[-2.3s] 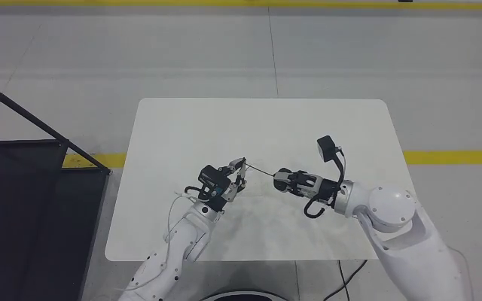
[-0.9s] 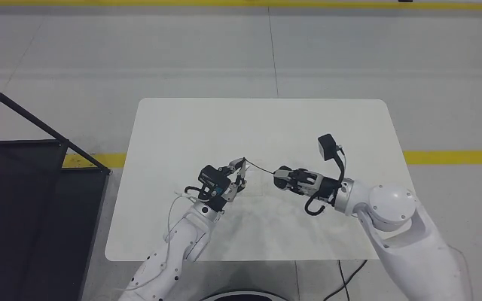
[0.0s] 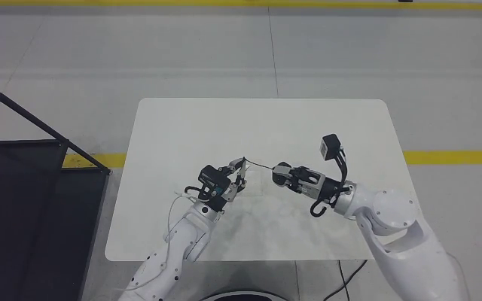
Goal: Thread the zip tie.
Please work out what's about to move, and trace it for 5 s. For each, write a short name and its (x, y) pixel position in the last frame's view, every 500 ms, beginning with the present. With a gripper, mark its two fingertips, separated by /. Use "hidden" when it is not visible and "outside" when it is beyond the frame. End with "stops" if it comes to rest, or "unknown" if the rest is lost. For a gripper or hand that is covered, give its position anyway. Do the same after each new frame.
robot's right gripper: (273, 168)/(273, 168) (272, 167)/(272, 167) (270, 168)/(270, 168) (266, 168)/(266, 169) (266, 164)/(266, 164) (267, 163)/(269, 170) (264, 159)/(266, 170) (258, 162)/(260, 171) (256, 167)/(256, 167) stops

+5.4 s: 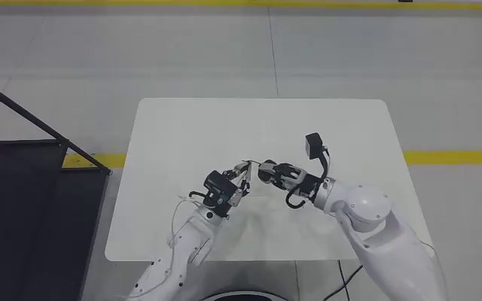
black zip tie: (258, 163) (262, 161) (263, 163) (262, 164) (259, 168) (256, 168) (254, 166) (247, 163) (236, 159) (234, 155) (235, 154)
black zip tie: (248, 172) (249, 173) (251, 175) (250, 174) (248, 173) (246, 172) (246, 172) (242, 169) (236, 164) stops
robot's left gripper: (251, 162)/(251, 162) (253, 162)/(253, 162) (255, 165)/(256, 165) (253, 164)/(253, 164) (251, 160)/(251, 160) (248, 162)/(249, 162) (248, 162)/(249, 162) (244, 157)/(244, 158) (235, 155)/(235, 155) (233, 150)/(233, 150) (234, 150)/(234, 151)
robot's right gripper: (259, 165)/(259, 165) (264, 162)/(264, 162) (262, 165)/(262, 165) (266, 160)/(266, 165) (297, 142)/(287, 178) (302, 141)/(290, 180) (302, 141)/(290, 180) (302, 140)/(287, 186) (299, 135)/(290, 185) (282, 146)/(280, 194) (277, 147)/(276, 196)

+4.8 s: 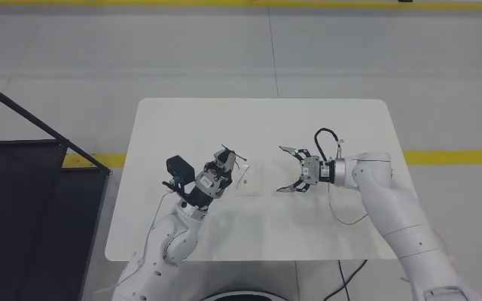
black zip tie: (233, 154) (238, 154) (239, 154) (241, 152) (241, 150) (241, 149) (245, 150) (251, 153) stops
black zip tie: (236, 161) (240, 161) (241, 161) (242, 160) (242, 160) (243, 160) (247, 162) (252, 165) stops
robot's left gripper: (233, 150)/(234, 150) (240, 152)/(240, 153) (238, 150)/(239, 150) (239, 149)/(240, 149) (240, 149)/(240, 149) (241, 149)/(241, 149) (248, 153)/(249, 153) (250, 153)/(251, 153) stops
robot's right gripper: (281, 144)/(278, 192) (265, 151)/(266, 201) (272, 155)/(272, 199) (273, 172)/(269, 198) (272, 175)/(268, 199) (275, 186)/(271, 188) (267, 183)/(267, 175) (256, 178)/(258, 174) stops

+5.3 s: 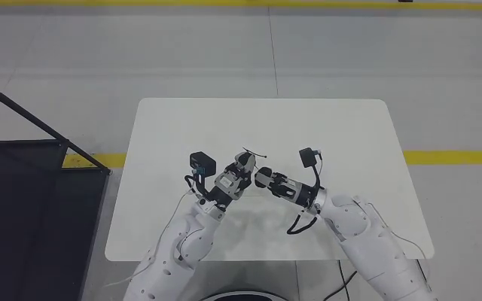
black zip tie: (255, 154) (255, 153) (262, 151) (271, 150) (274, 151) (268, 157) (264, 159) (269, 152) (274, 145) (280, 144) (272, 151)
black zip tie: (255, 166) (256, 165) (265, 166) (275, 167) (278, 169) (275, 173) (275, 174) (273, 169) (272, 164) (273, 162) (272, 166)
robot's left gripper: (253, 154)/(254, 154) (253, 154)/(254, 154) (231, 149)/(259, 162) (213, 148)/(241, 159) (214, 148)/(241, 159) (214, 150)/(233, 160) (213, 153)/(226, 161) (216, 156)/(229, 165) (221, 158)/(235, 169) (232, 164)/(241, 170) (240, 170)/(240, 167)
robot's right gripper: (255, 175)/(255, 174) (256, 175)/(256, 175) (260, 173)/(260, 173) (275, 184)/(275, 184) (277, 186)/(276, 186) (278, 193)/(277, 193) (270, 193)/(270, 193) (263, 185)/(263, 185) (267, 176)/(267, 176) (271, 169)/(272, 169) (274, 168)/(275, 168)

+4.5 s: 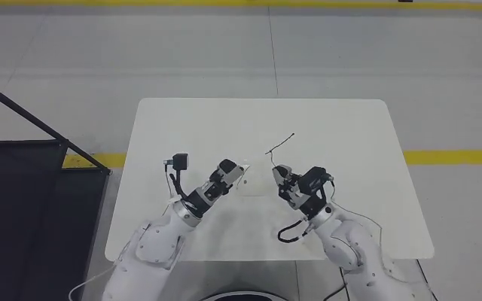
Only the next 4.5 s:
black zip tie: (280, 144) (272, 151) (277, 150) (270, 151) (268, 152) (271, 156) (271, 162) (269, 168) stops
black zip tie: (273, 162) (272, 166) (274, 166) (272, 166) (271, 166) (272, 165) (280, 164) (288, 163) (294, 162) (300, 162)
robot's left gripper: (233, 164)/(241, 170) (240, 170)/(240, 167) (245, 174)/(243, 167) (255, 169)/(253, 161) (260, 164)/(259, 160) (260, 163)/(260, 163) (260, 168)/(260, 168) (257, 173)/(257, 173) (257, 176)/(257, 176) (257, 178)/(257, 178)
robot's right gripper: (272, 169)/(272, 169) (274, 169)/(275, 168) (277, 168)/(277, 168) (275, 168)/(275, 168) (274, 169)/(274, 168) (276, 167)/(277, 167) (288, 163)/(288, 162) (295, 161)/(296, 161) (301, 159)/(302, 159) (307, 158)/(308, 158)

